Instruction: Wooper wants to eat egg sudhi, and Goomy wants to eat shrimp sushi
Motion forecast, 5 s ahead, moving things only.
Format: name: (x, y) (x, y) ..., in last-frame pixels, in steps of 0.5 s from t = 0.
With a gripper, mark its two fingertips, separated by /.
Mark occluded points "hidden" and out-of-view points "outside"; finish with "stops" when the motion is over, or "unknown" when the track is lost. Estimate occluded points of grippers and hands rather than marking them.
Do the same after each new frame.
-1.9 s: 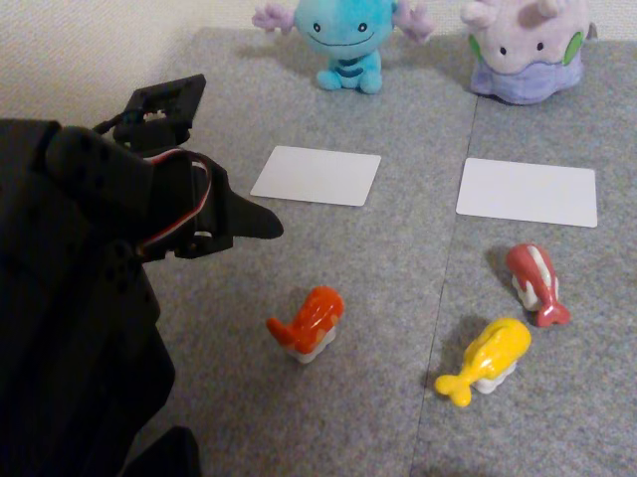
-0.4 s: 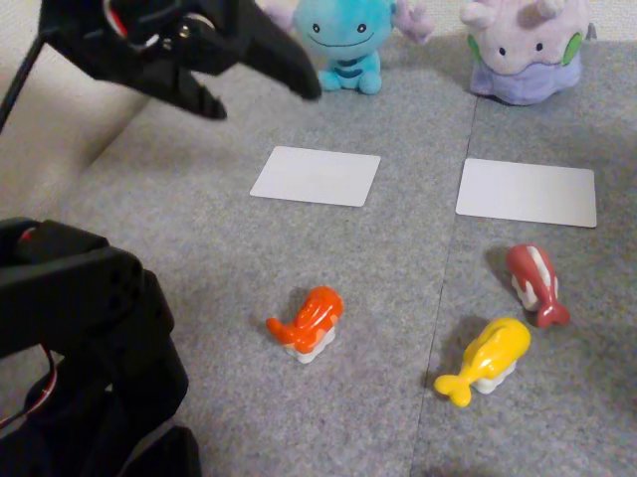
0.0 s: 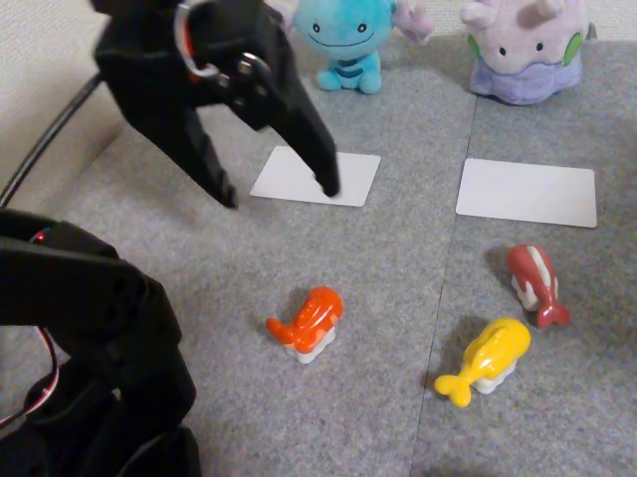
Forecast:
orange shrimp sushi toy: (309, 324) (309, 324) (305, 320) (308, 321) (309, 320) (294, 313) (279, 253) (271, 160) (271, 100) (306, 173) (312, 172)
gripper: (207, 215)/(271, 210) (261, 295)/(326, 296) (293, 338)/(354, 350) (254, 308)/(315, 315) (236, 341)/(296, 350) (243, 359)/(280, 362) (244, 352)/(246, 352) (257, 236)/(260, 236) (231, 117)/(234, 116) (274, 211)/(276, 211) (279, 212)/(324, 209)

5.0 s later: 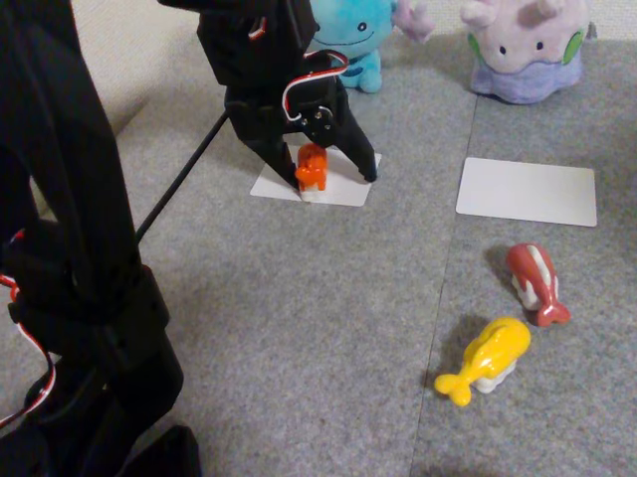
yellow egg sushi toy: (488, 360) (488, 360) (488, 360) (486, 358) (484, 357) (481, 355) (481, 356) (481, 357) (473, 352) (464, 346) (460, 317)
gripper: (279, 212)/(324, 209) (217, 87)/(274, 80) (302, 98)/(379, 86) (339, 270)/(420, 271) (389, 337)/(468, 344) (382, 391)/(449, 406) (413, 385)/(473, 398) (440, 371)/(499, 384) (434, 379)/(491, 392) (434, 377)/(440, 378) (434, 376)/(436, 377)

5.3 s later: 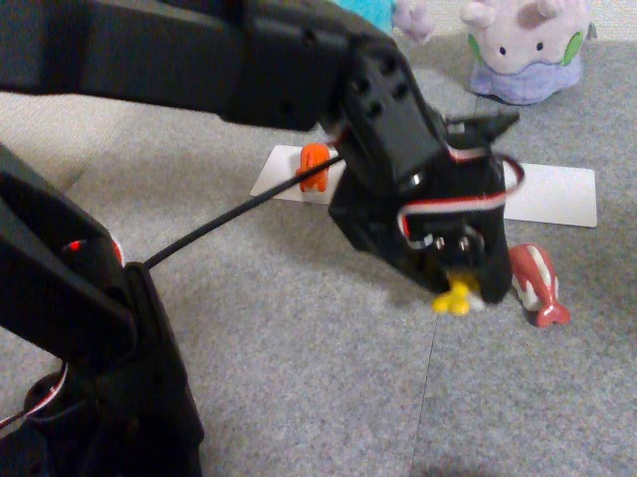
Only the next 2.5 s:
yellow egg sushi toy: (461, 279) (474, 118) (502, 142) (507, 175) (512, 182) (518, 182)
gripper: (438, 318)/(440, 319) (443, 152)/(445, 152) (470, 178)/(471, 178) (476, 203)/(478, 203) (477, 214)/(495, 213) (464, 186)/(516, 184)

